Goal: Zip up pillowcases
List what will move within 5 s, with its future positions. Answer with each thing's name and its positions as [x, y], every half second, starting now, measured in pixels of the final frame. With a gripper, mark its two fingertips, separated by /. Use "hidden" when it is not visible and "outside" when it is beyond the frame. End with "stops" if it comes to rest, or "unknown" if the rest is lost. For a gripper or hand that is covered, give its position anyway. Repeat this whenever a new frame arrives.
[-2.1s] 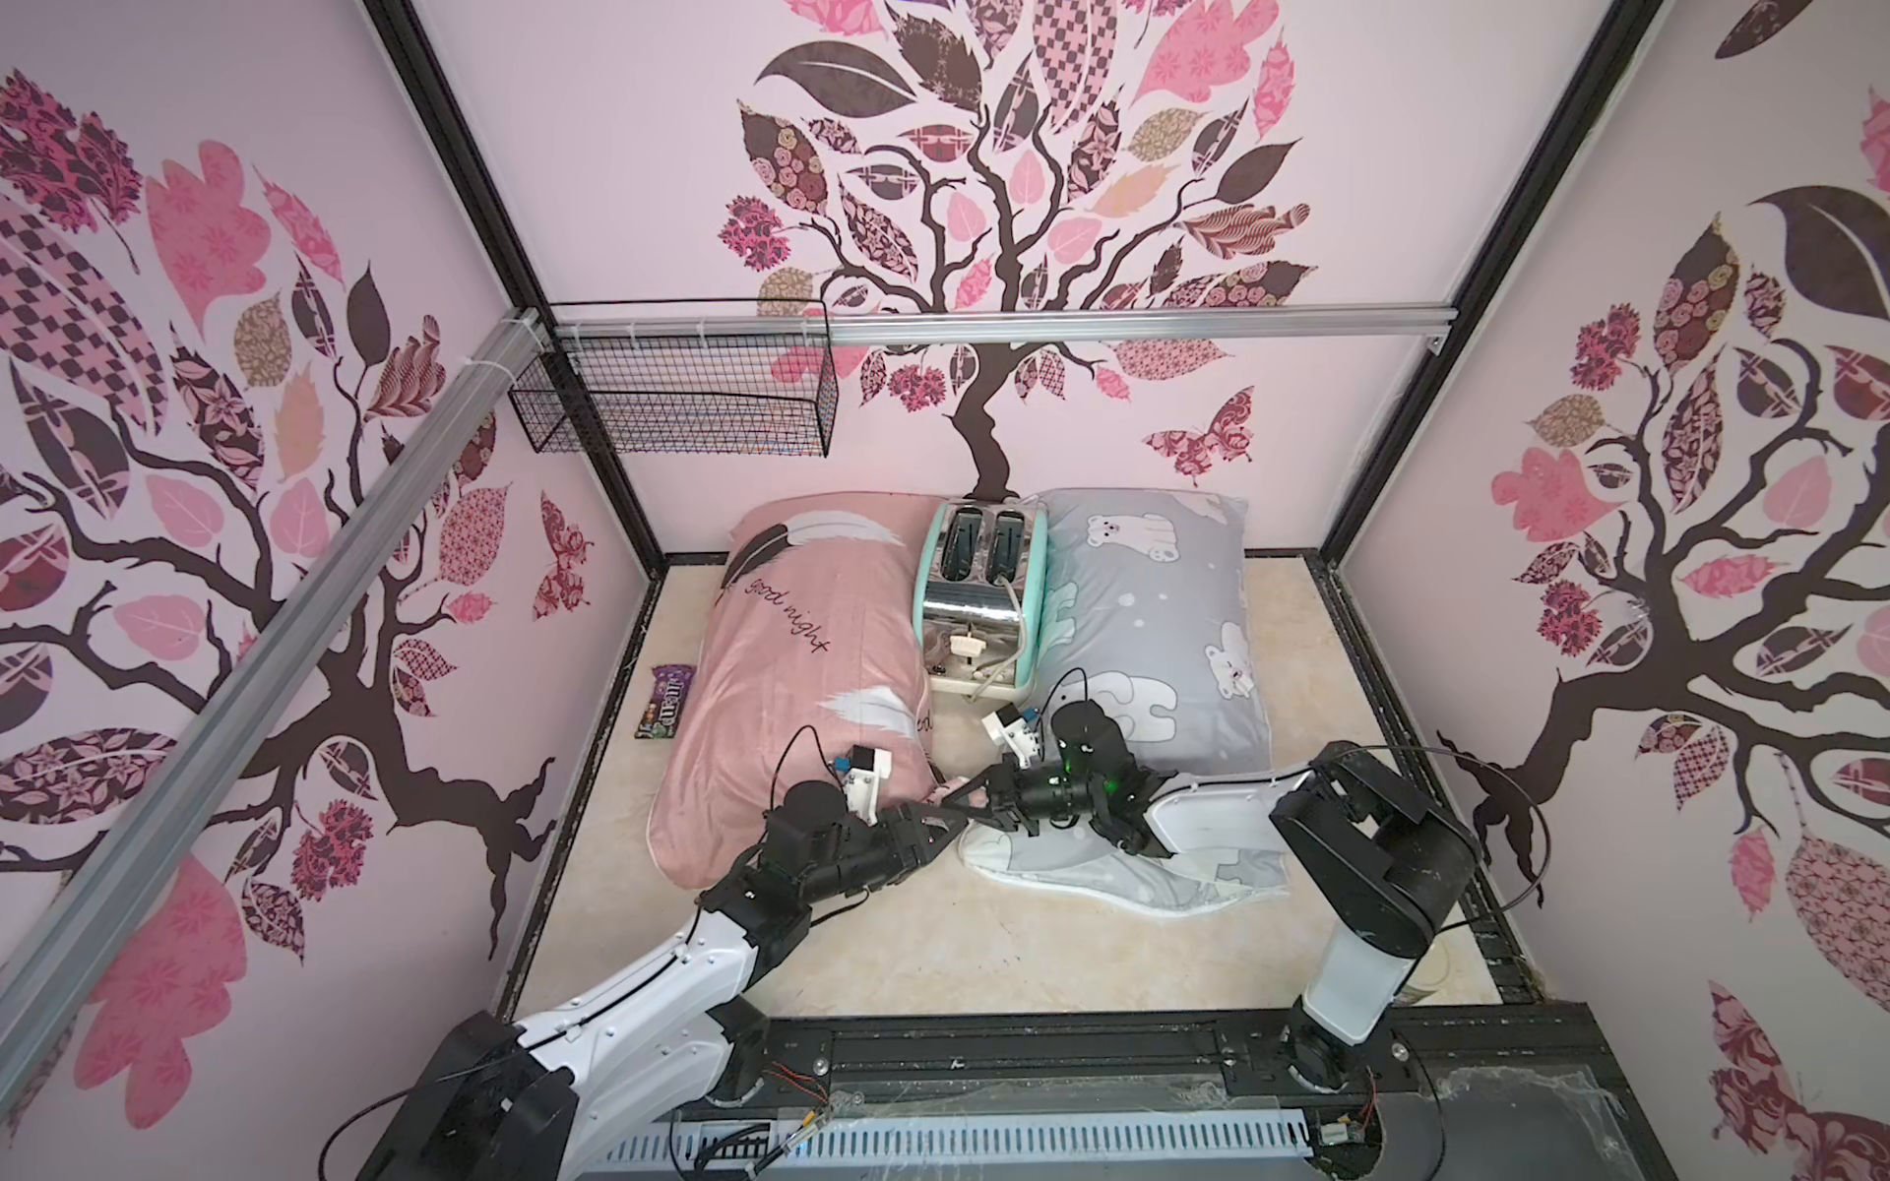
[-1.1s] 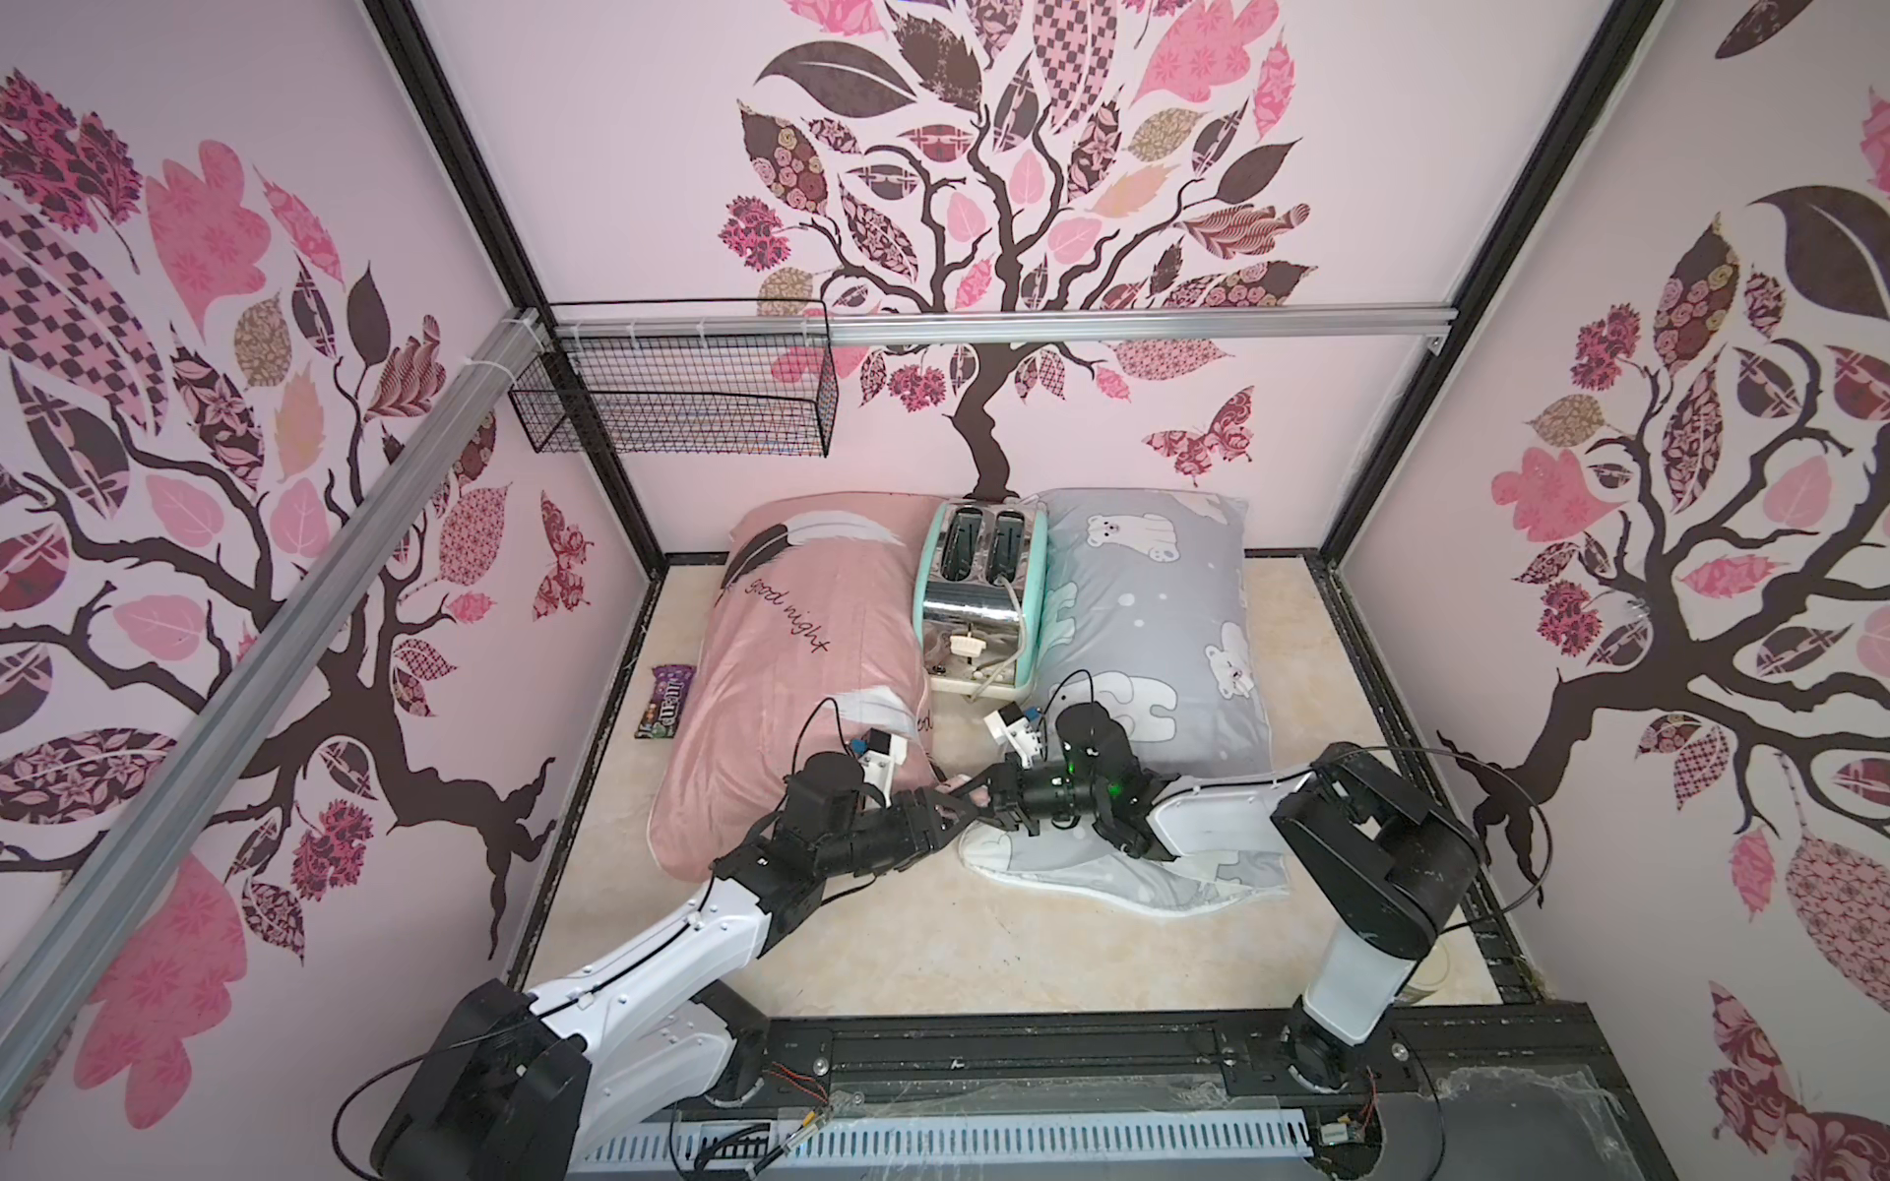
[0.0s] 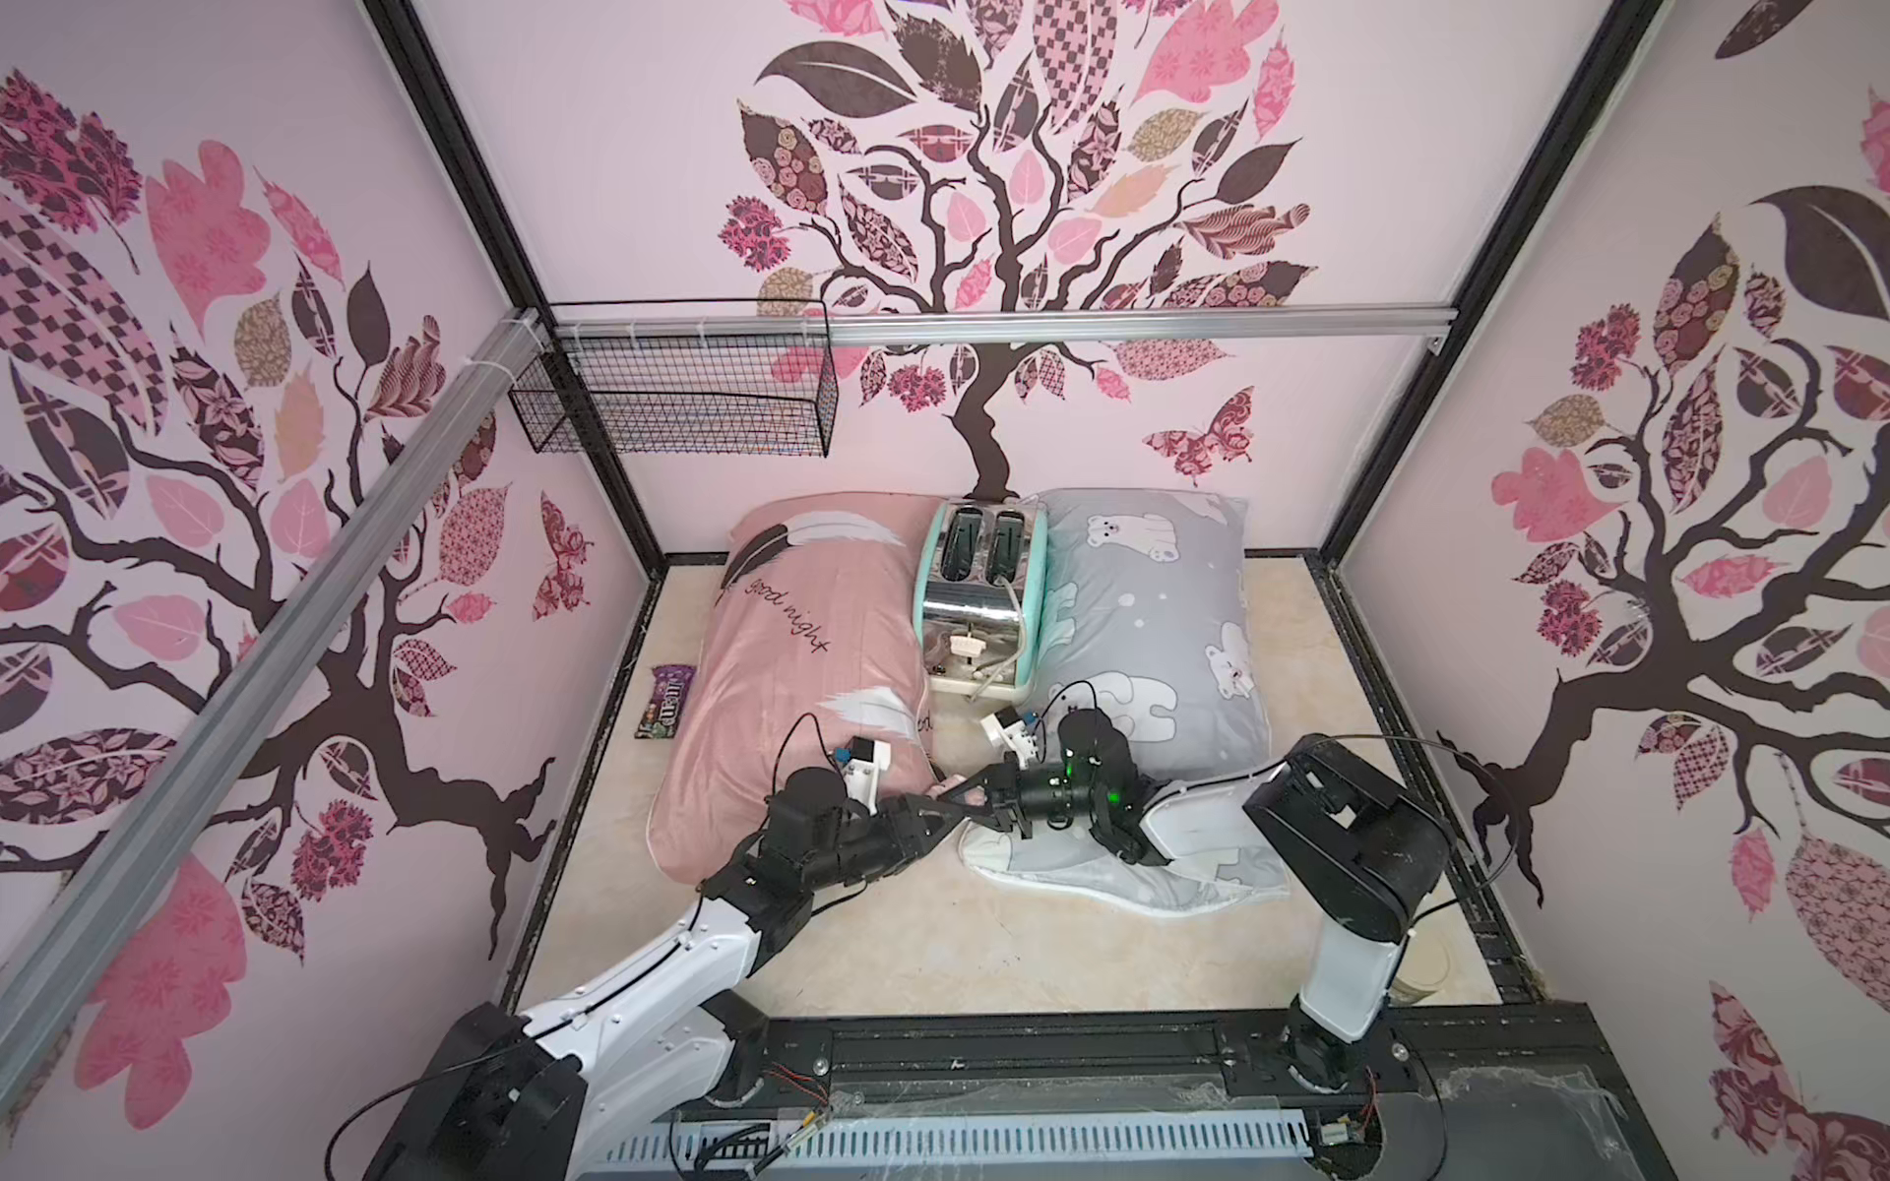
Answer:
robot's left gripper: [948, 825]/[963, 814] [949, 828]/[956, 822] [950, 826]/[952, 825] [934, 840]/[935, 839] [880, 852]/[881, 851] [841, 887]/[842, 886] [825, 898]/[835, 892] [898, 755]/[930, 749] [859, 769]/[896, 765] [1035, 737]/[1069, 738] [1017, 709]/[1047, 706]
robot's right gripper: [940, 806]/[940, 806] [941, 807]/[941, 807] [943, 809]/[943, 810] [946, 804]/[946, 804] [957, 756]/[957, 756] [1017, 661]/[1017, 661] [1020, 672]/[1020, 672] [1083, 767]/[1143, 769] [1223, 760]/[1290, 792] [1138, 810]/[1192, 827] [1145, 836]/[1204, 853]

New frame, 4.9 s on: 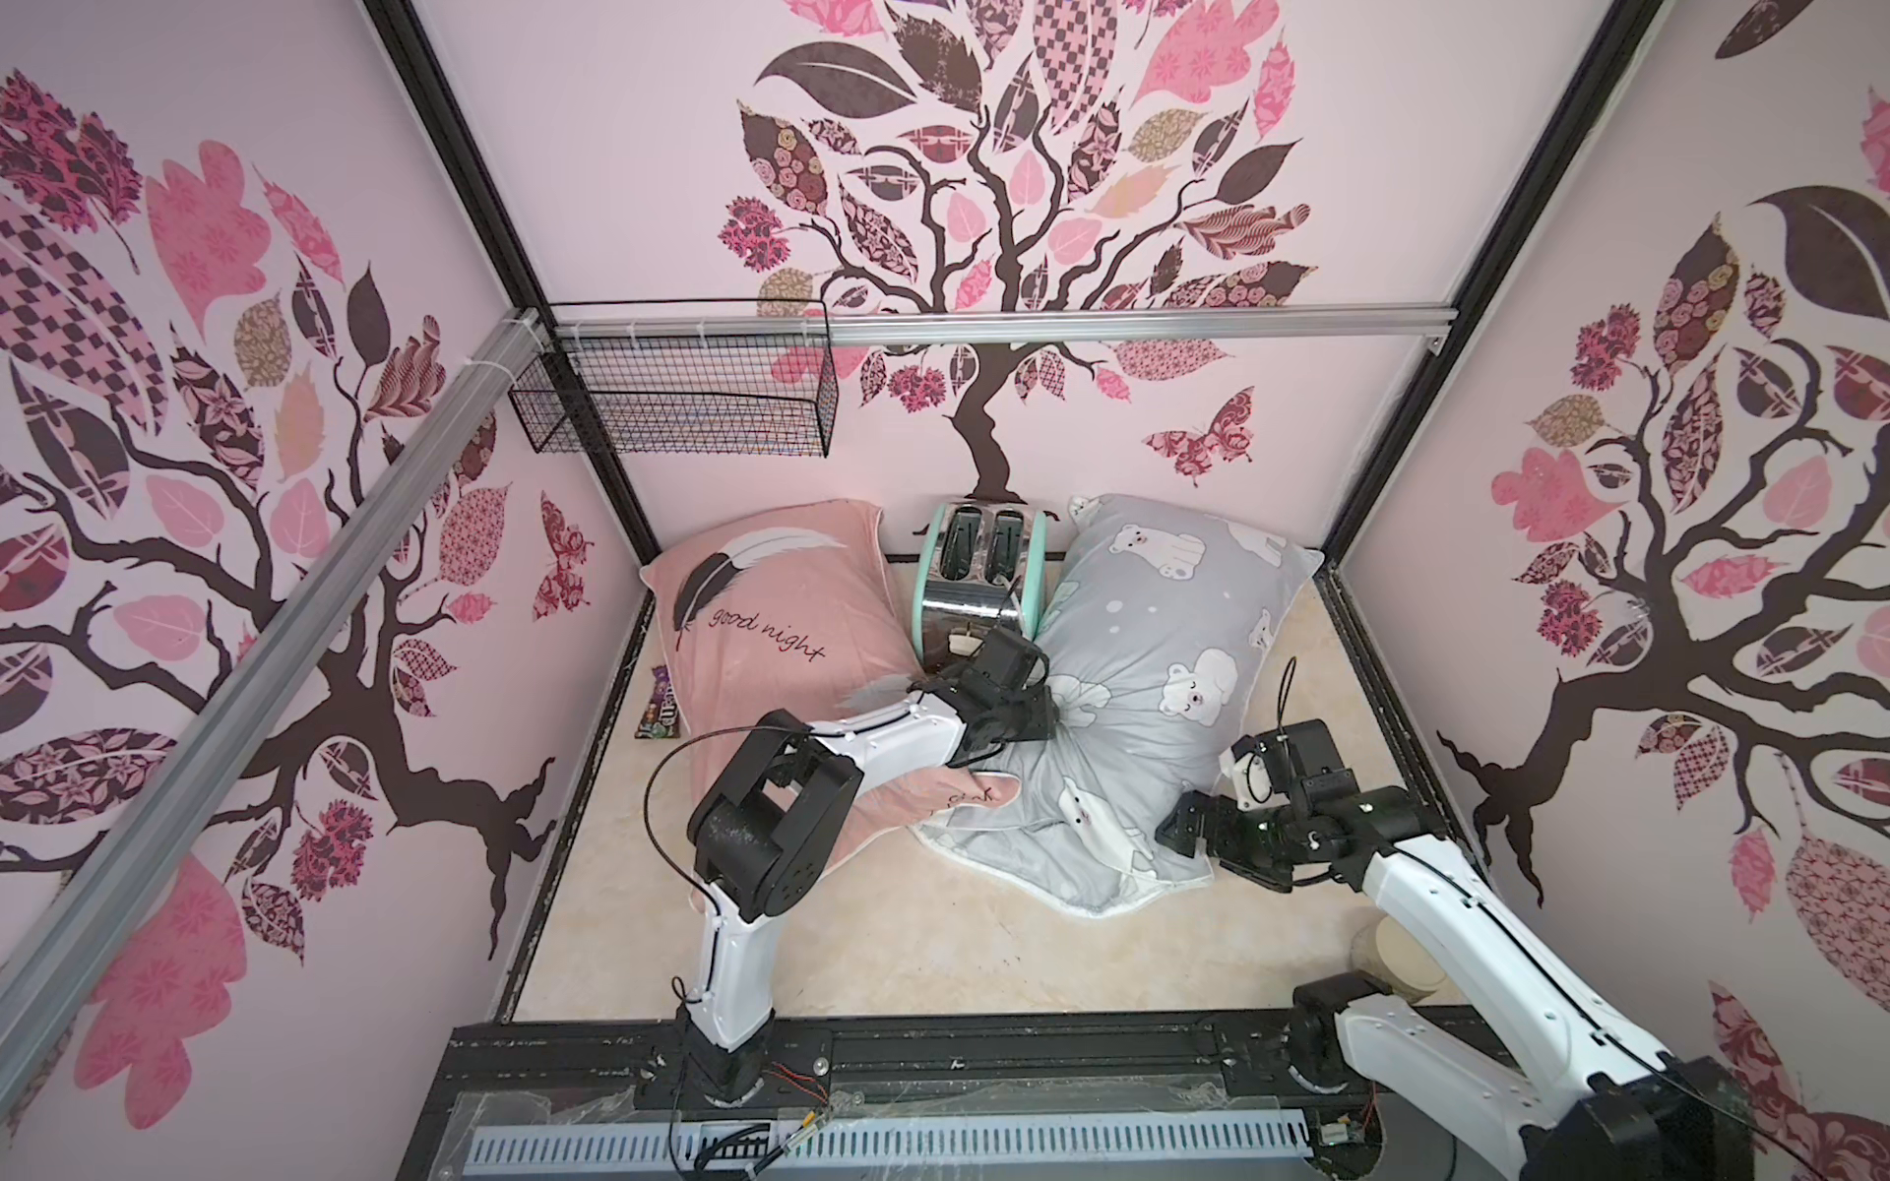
robot's left gripper: [1019, 711]/[1049, 709] [1016, 708]/[1047, 706] [955, 703]/[1004, 704] [1060, 892]/[1094, 889] [1099, 879]/[1125, 871] [1097, 892]/[1121, 885] [1099, 898]/[1124, 890] [1111, 890]/[1125, 884] [1120, 885]/[1126, 883] [1132, 914]/[1145, 911] [1120, 904]/[1135, 900]
robot's right gripper: [1155, 833]/[1218, 851] [1148, 846]/[1166, 852] [1153, 861]/[1155, 862] [1142, 865]/[1143, 866] [1135, 859]/[1136, 860] [1135, 854]/[1135, 855] [1134, 855]/[1135, 856] [1133, 856]/[1133, 857] [1133, 878]/[1150, 904] [1129, 869]/[1139, 890] [1136, 883]/[1138, 888]

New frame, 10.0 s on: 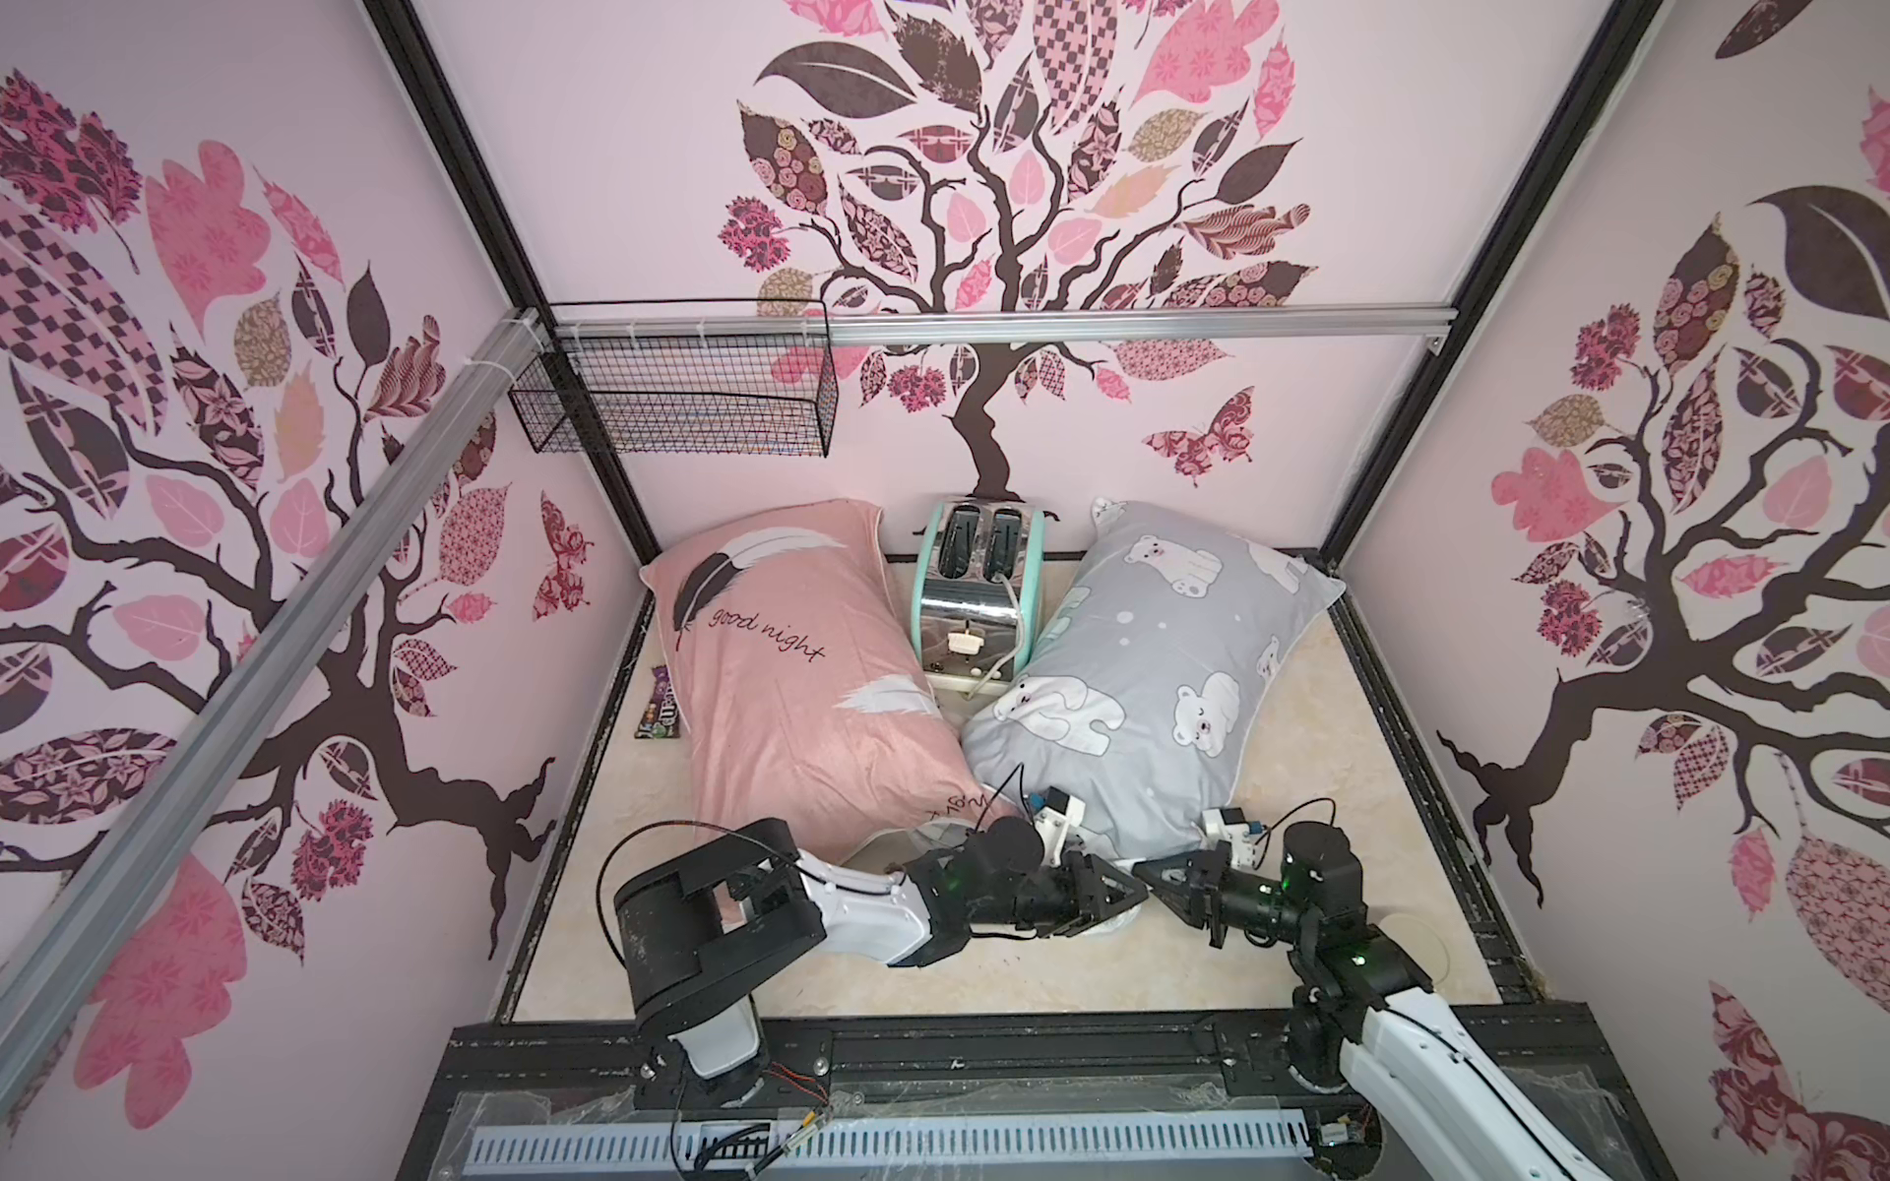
robot's left gripper: [1129, 899]/[1145, 891] [1129, 899]/[1140, 893] [1132, 894]/[1135, 893] [1130, 889]/[1130, 889] [1085, 884]/[1085, 884] [1013, 872]/[1014, 872] [947, 882]/[948, 882] [883, 820]/[929, 818] [682, 756]/[764, 726] [679, 738]/[749, 713] [691, 717]/[762, 696]
robot's right gripper: [1136, 869]/[1136, 870] [1135, 868]/[1136, 870] [1136, 869]/[1136, 871] [1140, 865]/[1140, 866] [1156, 835]/[1157, 836] [1196, 780]/[1197, 781] [1219, 763]/[1221, 764] [1256, 689]/[1334, 708] [1249, 707]/[1325, 727] [1237, 685]/[1308, 703] [1239, 687]/[1311, 702]

